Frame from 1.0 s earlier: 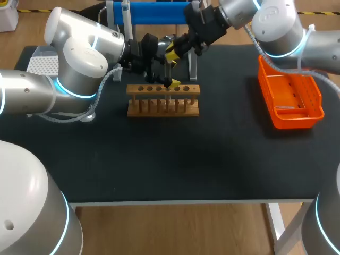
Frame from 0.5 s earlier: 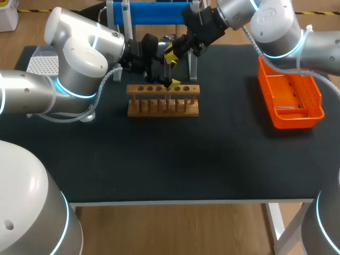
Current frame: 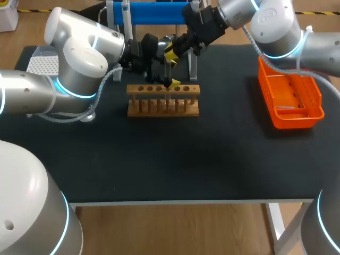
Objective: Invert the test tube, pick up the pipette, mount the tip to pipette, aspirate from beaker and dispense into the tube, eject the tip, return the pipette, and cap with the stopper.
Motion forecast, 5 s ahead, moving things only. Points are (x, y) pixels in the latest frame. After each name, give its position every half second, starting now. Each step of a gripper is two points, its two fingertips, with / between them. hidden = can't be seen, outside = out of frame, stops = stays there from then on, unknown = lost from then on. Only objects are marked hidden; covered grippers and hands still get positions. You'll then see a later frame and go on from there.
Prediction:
robot's right gripper: (164, 58)/(164, 55) (164, 59)/(164, 56) (164, 58)/(163, 55) (163, 58)/(163, 54) (163, 58)/(163, 55) (163, 57)/(163, 53) (163, 59)/(163, 56) (163, 61)/(163, 58) (164, 63)/(163, 60) (165, 65)/(165, 57) (177, 62)/(175, 46)

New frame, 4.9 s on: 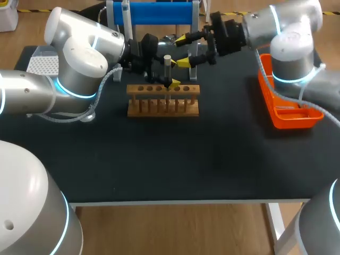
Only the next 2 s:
robot's right gripper: (176, 63)/(173, 46) (175, 56)/(174, 52) (168, 52)/(168, 52) (163, 54)/(163, 54) (162, 57)/(162, 57)

